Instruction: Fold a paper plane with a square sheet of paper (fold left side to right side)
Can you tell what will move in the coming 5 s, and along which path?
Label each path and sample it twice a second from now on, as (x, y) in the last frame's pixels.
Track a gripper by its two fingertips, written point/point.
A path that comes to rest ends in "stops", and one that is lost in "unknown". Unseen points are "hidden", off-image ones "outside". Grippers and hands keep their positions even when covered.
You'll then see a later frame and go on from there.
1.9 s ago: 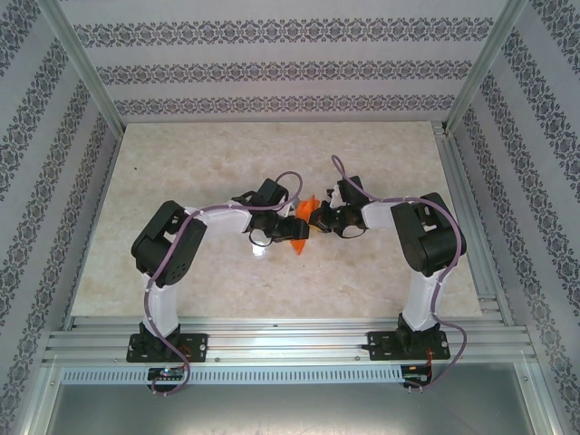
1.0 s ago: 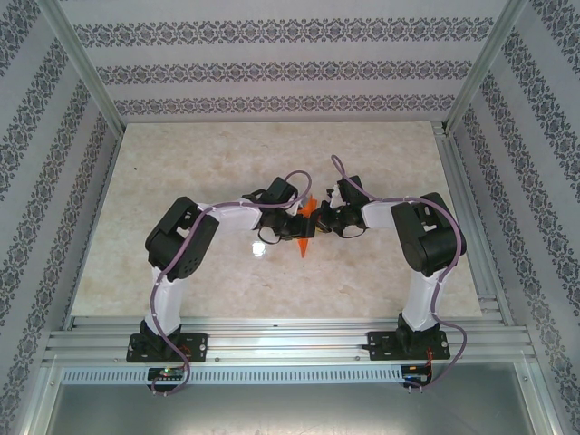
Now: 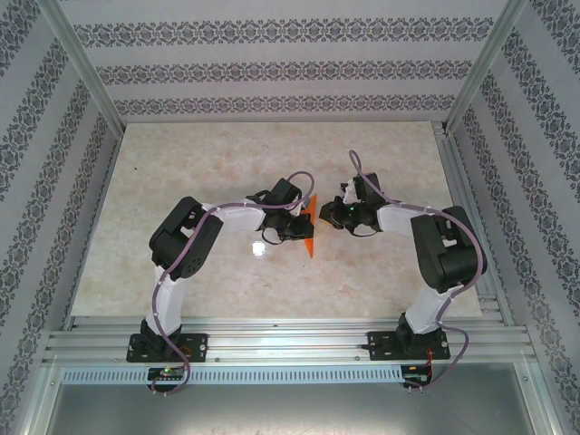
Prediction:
robot's left gripper: (312, 237)/(312, 237) (314, 235)/(314, 235) (313, 233)/(313, 233) (313, 233)/(313, 233) (313, 233)/(313, 233) (313, 233)/(313, 233) (310, 232)/(312, 232) (292, 214)/(298, 213) (307, 205)/(316, 204) (305, 215)/(312, 215) (305, 218)/(306, 218)
robot's right gripper: (317, 217)/(318, 219) (317, 244)/(317, 244) (311, 241)/(311, 241) (314, 239)/(314, 239) (314, 243)/(314, 243) stops

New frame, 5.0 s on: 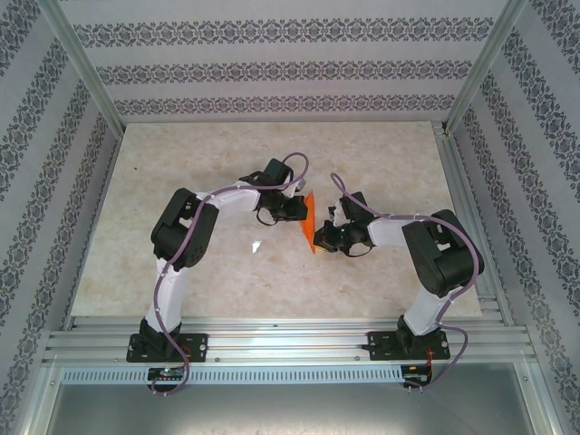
robot's left gripper: (305, 218)/(306, 218) (303, 221)/(303, 221) (303, 222)/(303, 222) (303, 222)/(303, 222) (303, 222)/(303, 222) (303, 222)/(303, 222) (303, 222)/(303, 222) (302, 221)/(303, 221) (283, 210)/(286, 210) (312, 213)/(312, 213) (309, 222)/(309, 222)
robot's right gripper: (312, 246)/(312, 246) (312, 246)/(312, 246) (312, 245)/(312, 246) (308, 235)/(308, 235) (308, 243)/(308, 243) (313, 258)/(313, 258) (309, 240)/(309, 240) stops

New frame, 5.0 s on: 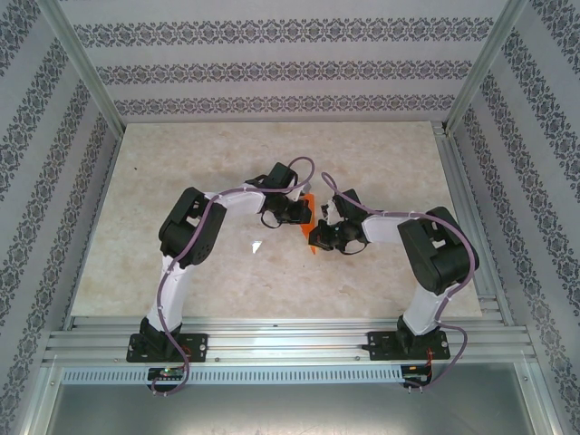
robot's left gripper: (309, 222)/(309, 222) (309, 222)/(309, 222) (308, 221)/(308, 221) (309, 222)/(309, 222) (309, 222)/(309, 222) (308, 217)/(308, 217) (309, 200)/(309, 200) (319, 207)/(319, 207) (315, 218)/(315, 218) (315, 207)/(315, 207) (315, 194)/(315, 194)
robot's right gripper: (308, 244)/(308, 244) (309, 230)/(309, 230) (309, 235)/(309, 235) (313, 262)/(313, 262) (307, 242)/(307, 242) (305, 249)/(305, 249) stops

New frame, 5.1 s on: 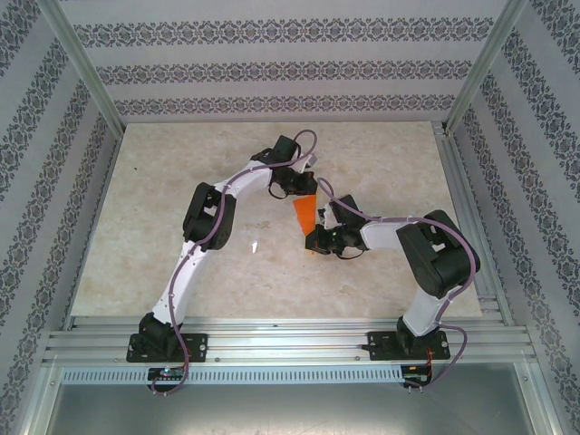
orange paper plane: (306, 215) (306, 215) (306, 215) (306, 215) (313, 218) (321, 224) (317, 224) (317, 224) (319, 224) stops
robot's left gripper: (314, 192)/(314, 192) (281, 166)/(283, 166) (242, 170)/(251, 169) (215, 211)/(230, 206) (213, 208)/(228, 203) stops
robot's right gripper: (305, 249)/(305, 249) (304, 248)/(305, 248) (310, 215)/(321, 216) (298, 222)/(313, 218) (318, 216)/(318, 216) (332, 222)/(334, 223) (333, 216)/(346, 216) (303, 243)/(317, 238) (312, 238)/(329, 233) (316, 241)/(334, 235) (319, 244)/(333, 239)

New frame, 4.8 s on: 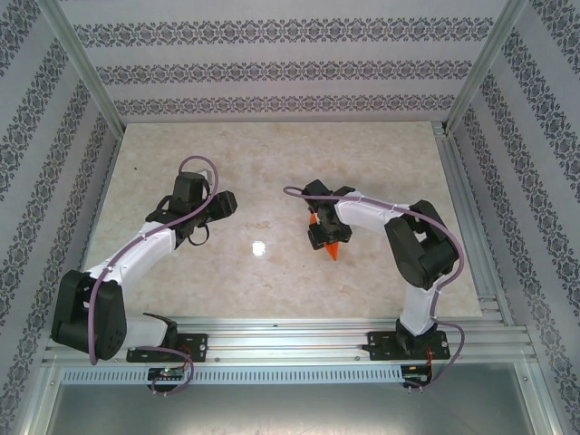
orange paper plane: (323, 226) (325, 224) (328, 222) (329, 220) (331, 216) (332, 216) (334, 218) (333, 220) (327, 222) (322, 223) (318, 223)
robot's right gripper: (319, 245)/(335, 239) (323, 240)/(334, 237) (325, 237)/(335, 236) (334, 236)/(340, 235) (335, 234)/(340, 233) (336, 228)/(336, 228) (333, 235)/(336, 236) (331, 234)/(337, 234) (326, 235)/(333, 235) (321, 233)/(322, 233) (320, 235)/(322, 235)

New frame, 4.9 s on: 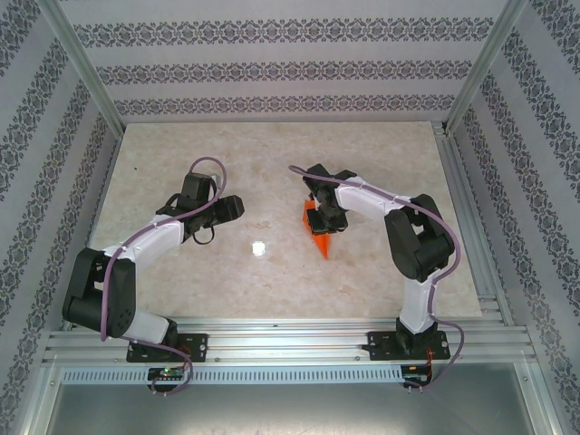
orange paper plane: (318, 223) (318, 223) (319, 216) (321, 203) (323, 191) stops
robot's left gripper: (223, 212)/(240, 207) (223, 213)/(240, 207) (223, 212)/(240, 206) (224, 211)/(240, 205) (223, 210)/(240, 204) (214, 205)/(238, 198) (210, 204)/(238, 197) (191, 197)/(221, 189) (150, 212)/(184, 200) (148, 213)/(183, 206) (174, 208)/(205, 209)
robot's right gripper: (320, 233)/(322, 233) (319, 237)/(323, 237) (321, 237)/(321, 237) (321, 210)/(321, 210) (325, 205)/(325, 205) (322, 206)/(327, 205) (322, 203)/(330, 202) (340, 183)/(357, 181) (393, 199)/(427, 207) (395, 196)/(425, 204) (387, 187)/(417, 191)

